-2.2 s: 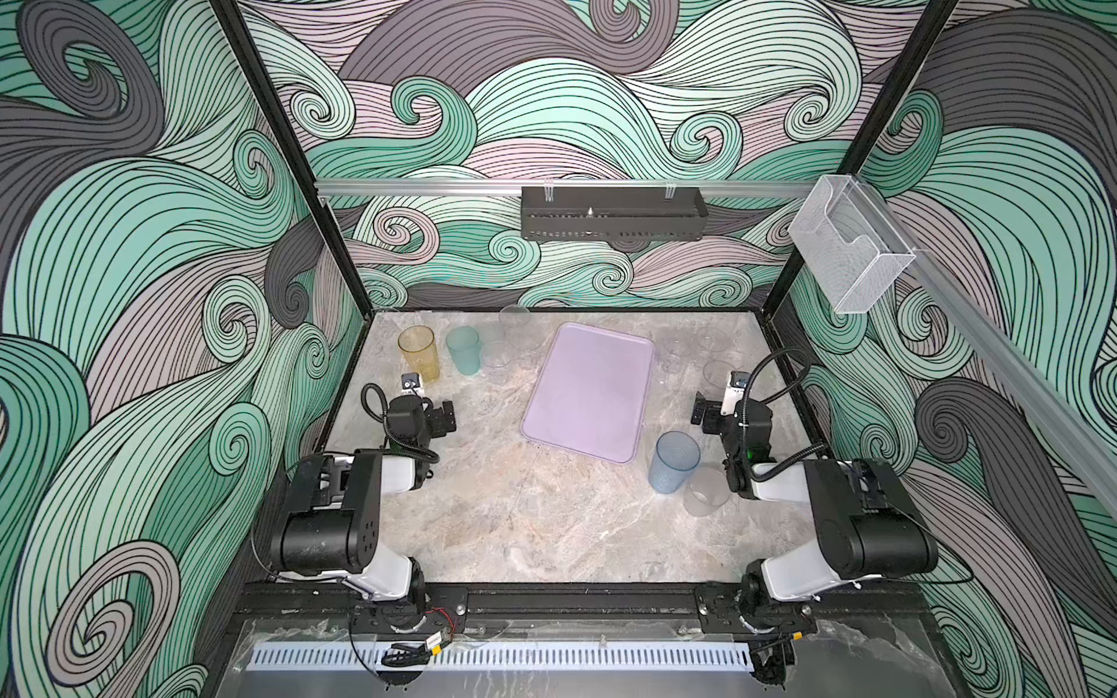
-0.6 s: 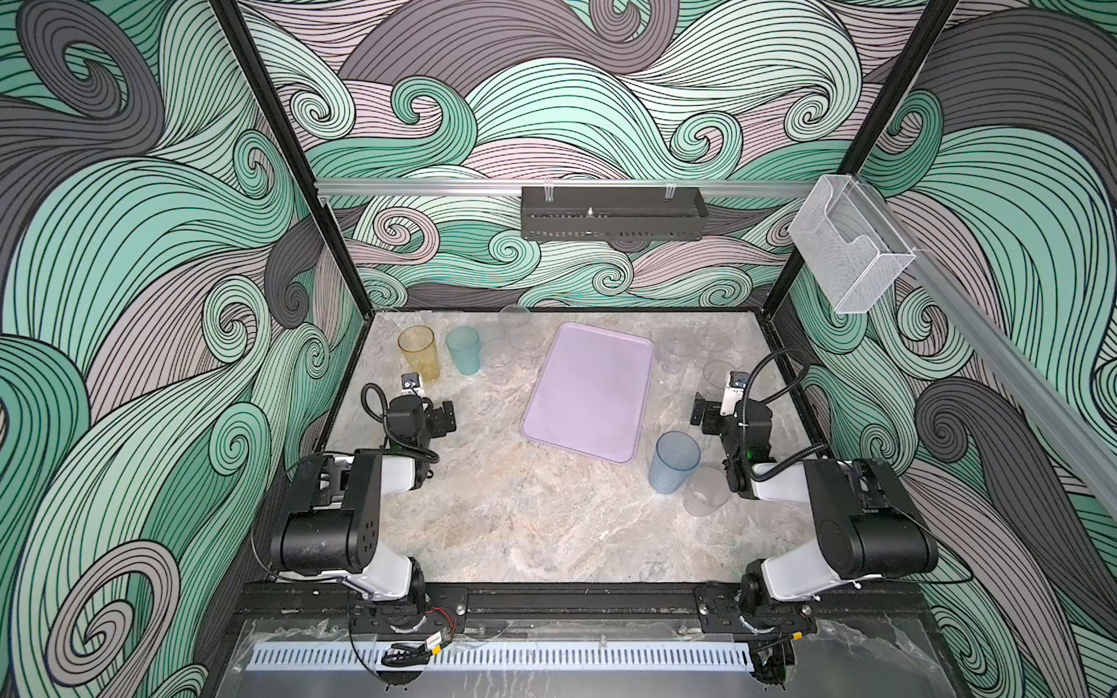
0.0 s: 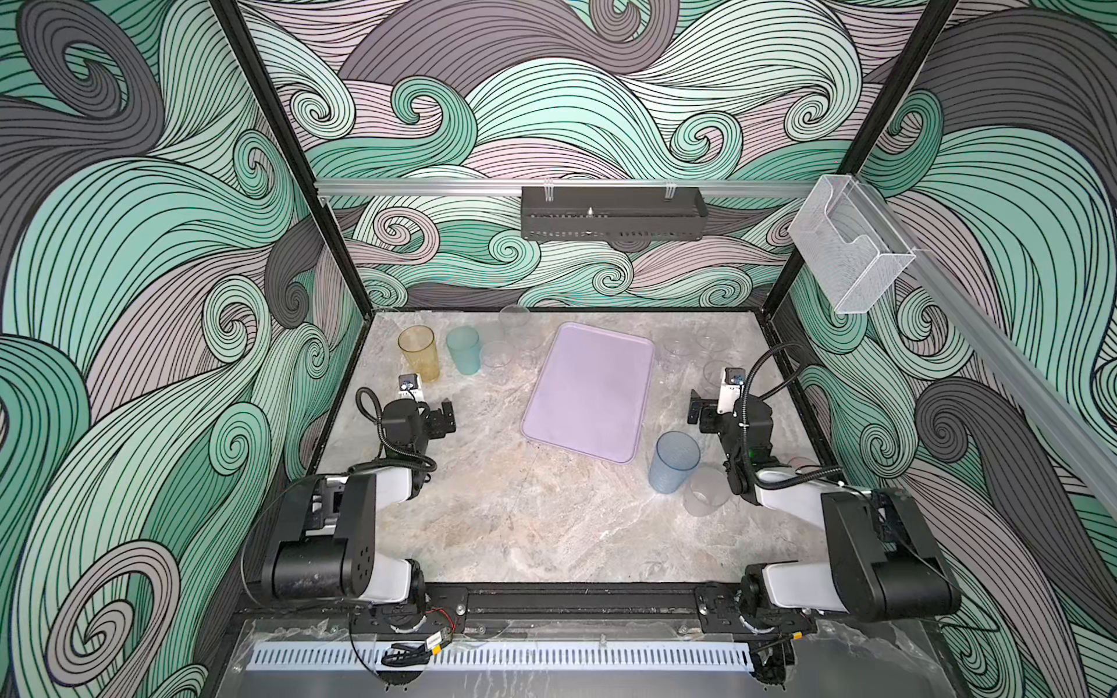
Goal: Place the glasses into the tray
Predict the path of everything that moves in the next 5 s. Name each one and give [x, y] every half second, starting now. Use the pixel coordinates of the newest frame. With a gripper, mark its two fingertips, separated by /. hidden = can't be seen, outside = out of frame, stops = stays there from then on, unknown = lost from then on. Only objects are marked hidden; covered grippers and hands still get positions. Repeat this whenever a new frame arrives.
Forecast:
lavender tray: [588, 391] [588, 391] [588, 391] [588, 391] [588, 391] [588, 391] [586, 398] [571, 426] [546, 452] stops
robot's left gripper: [407, 406]/[448, 401] [410, 395]/[454, 391] [390, 372]/[436, 356] [390, 375]/[424, 355] [484, 432]/[510, 428] [560, 439]/[585, 441] [584, 451]/[607, 454] [525, 475]/[546, 474] [450, 478]/[472, 464] [451, 482]/[479, 468] [478, 508]/[506, 494]
robot's right gripper: [693, 392]/[736, 393] [712, 364]/[758, 376] [695, 375]/[732, 396] [662, 412]/[701, 419] [639, 448]/[663, 442] [636, 435]/[665, 427] [640, 433]/[673, 425] [641, 432]/[674, 424] [621, 428]/[653, 418] [571, 397]/[600, 388] [566, 383]/[594, 380]

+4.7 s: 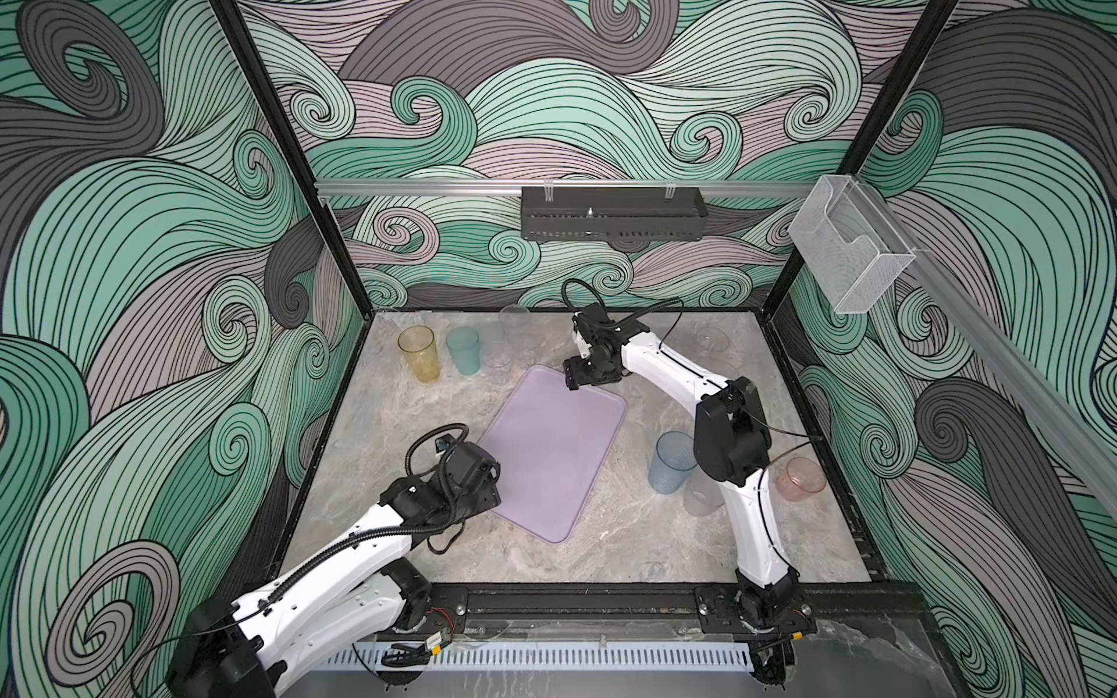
robot's left gripper: [464, 500]/[493, 487] [482, 504]/[508, 491] [454, 489]/[478, 472] [472, 445]/[495, 432] [457, 427]/[483, 414] [443, 512]/[470, 492] [460, 504]/[485, 485] [457, 462]/[481, 446] [466, 433]/[490, 420] [463, 419]/[490, 406] [463, 417]/[493, 407]
robot's right gripper: [567, 383]/[595, 379] [567, 385]/[594, 383] [575, 401]/[601, 400] [579, 434]/[606, 431] [577, 428]/[608, 420] [564, 391]/[597, 388] [564, 404]/[595, 403] [582, 425]/[615, 424] [594, 446]/[628, 442] [596, 410]/[633, 404] [638, 405]/[672, 402]

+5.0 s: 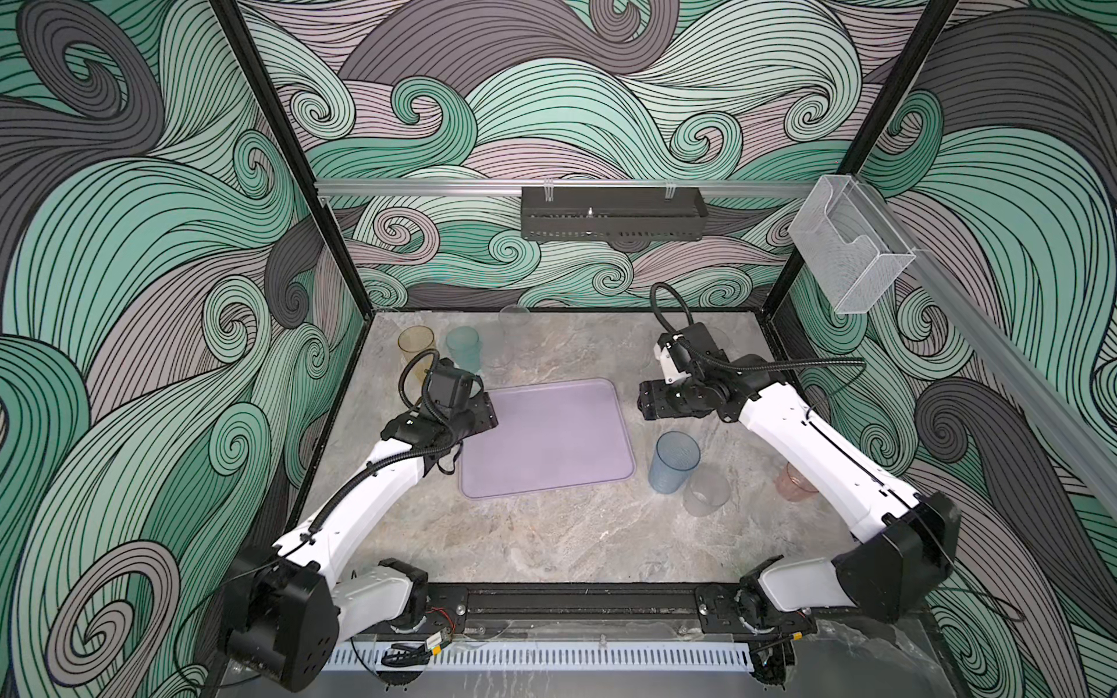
lavender tray: [545, 438] [545, 438] [545, 438] [545, 438] [545, 438] [545, 438] [548, 437] [560, 436] [576, 436] stops
blue glass: [674, 462] [674, 462] [674, 462] [669, 458] [653, 432] [609, 421] [618, 422] [606, 420] [569, 417] [532, 408] [525, 403]
robot's left gripper: [464, 418]/[493, 407] [541, 435]/[573, 450] [545, 432]/[577, 446] [535, 437]/[563, 439] [492, 422]/[521, 416] [422, 458]/[450, 436] [446, 447]/[468, 428] [489, 432]/[512, 419] [466, 416]/[491, 405] [457, 454]/[481, 443] [459, 456]/[483, 444]
robot's right gripper: [638, 405]/[672, 402] [690, 436]/[704, 436] [690, 454]/[703, 454] [686, 452]/[690, 452] [687, 437]/[689, 437] [623, 412]/[625, 411] [625, 414]/[626, 413] [668, 418]/[670, 418] [592, 402]/[593, 402] [551, 398]/[552, 397] [535, 394]/[544, 391]

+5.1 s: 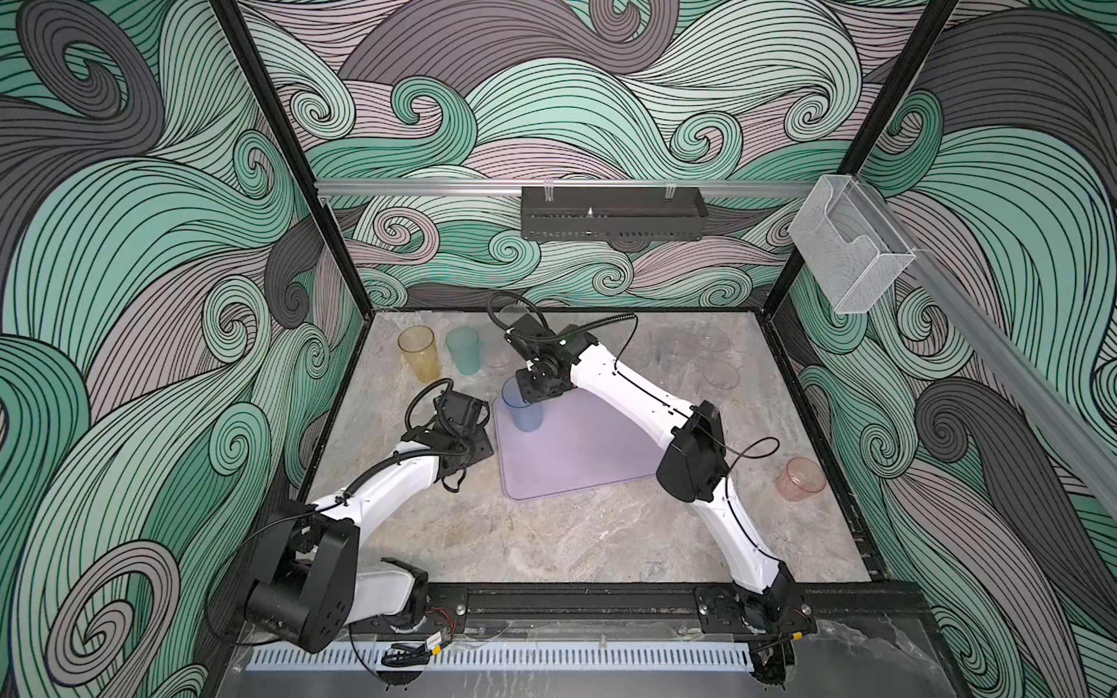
blue glass: [524, 401] [513, 403] [508, 393] [506, 391] stops
robot's left gripper: [460, 456]/[484, 444] [461, 462]/[485, 450] [463, 462]/[487, 450] [461, 465]/[485, 452] [459, 465]/[482, 452] [448, 463]/[472, 447] [458, 454]/[480, 439] [472, 452]/[486, 443] [482, 436]/[494, 428] [481, 430]/[493, 422] [469, 438]/[481, 429]
robot's right gripper: [532, 393]/[541, 391] [525, 394]/[530, 393] [521, 385]/[528, 383] [517, 381]/[529, 378] [513, 384]/[526, 381] [508, 376]/[529, 369] [548, 349]/[569, 345] [628, 384]/[648, 385] [664, 406]/[682, 410] [661, 429]/[679, 432] [653, 436]/[673, 438]

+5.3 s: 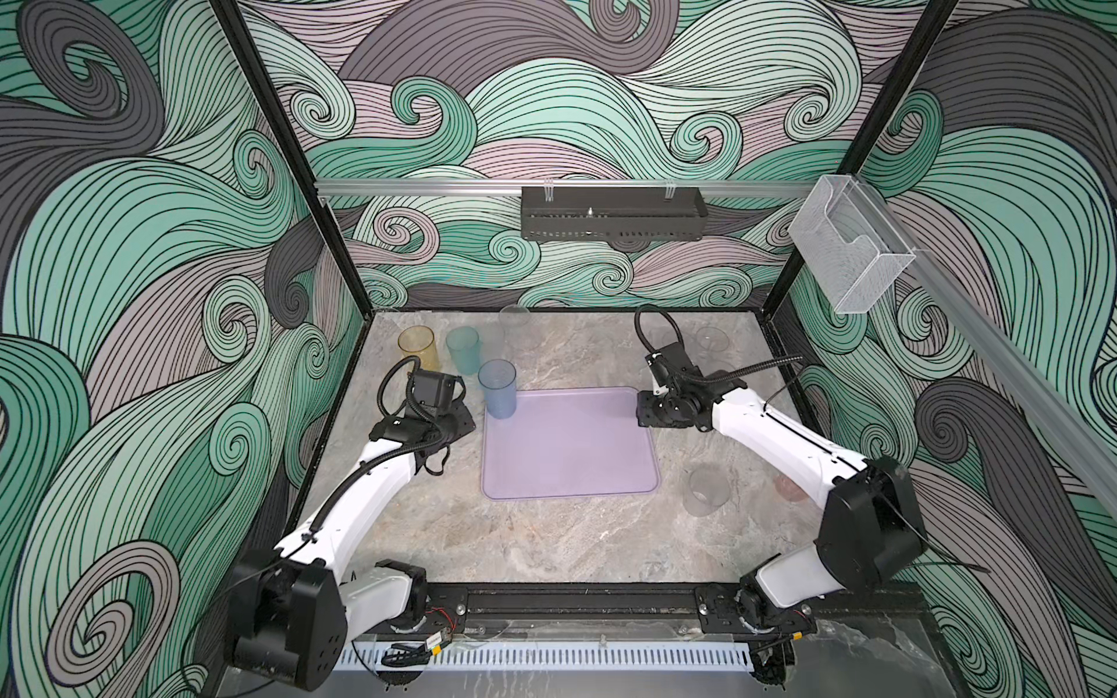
yellow glass: [419, 352] [419, 352] [419, 352] [419, 354] [419, 356] [422, 354] [408, 387] [453, 415] [490, 436] stops
robot's left gripper: [449, 427]/[467, 416] [385, 369]/[411, 352] [386, 361]/[408, 346] [387, 351]/[407, 341] [402, 361]/[411, 357] [406, 364]/[408, 363] [399, 402]/[400, 401] [437, 450]/[439, 449] [470, 438]/[472, 437] [473, 436]/[475, 436] [477, 433]/[480, 433]
robot's right gripper: [637, 414]/[659, 415] [597, 443]/[619, 439] [594, 445]/[615, 441] [593, 442]/[615, 436] [590, 436]/[612, 429] [589, 437]/[612, 430] [584, 437]/[606, 430] [569, 451]/[591, 442] [545, 469]/[566, 460] [528, 468]/[548, 463] [517, 467]/[538, 464]

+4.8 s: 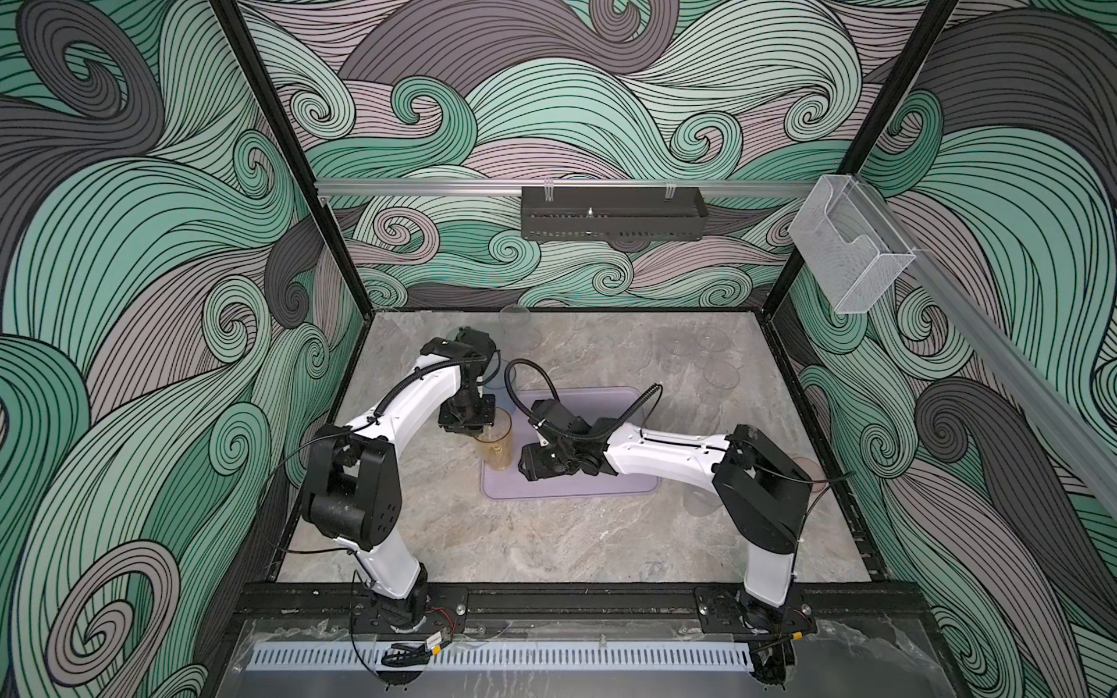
teal glass: [464, 349] [464, 349] hidden hidden hidden [464, 349] [464, 349] [460, 352] [449, 361] [422, 381] [461, 461]
robot's left gripper: [473, 435]/[479, 435] [478, 430]/[481, 430] [476, 423]/[485, 423] [476, 418]/[485, 417] [441, 406]/[454, 404] [429, 354]/[441, 346] [441, 346]/[452, 340] [448, 353]/[453, 351] [434, 367]/[435, 367] [392, 386]/[393, 386] [448, 477]/[449, 477]
robot's right gripper: [520, 468]/[540, 464] [519, 462]/[539, 461] [514, 455]/[534, 454] [516, 449]/[536, 449] [541, 441]/[562, 440] [573, 455]/[595, 450] stops

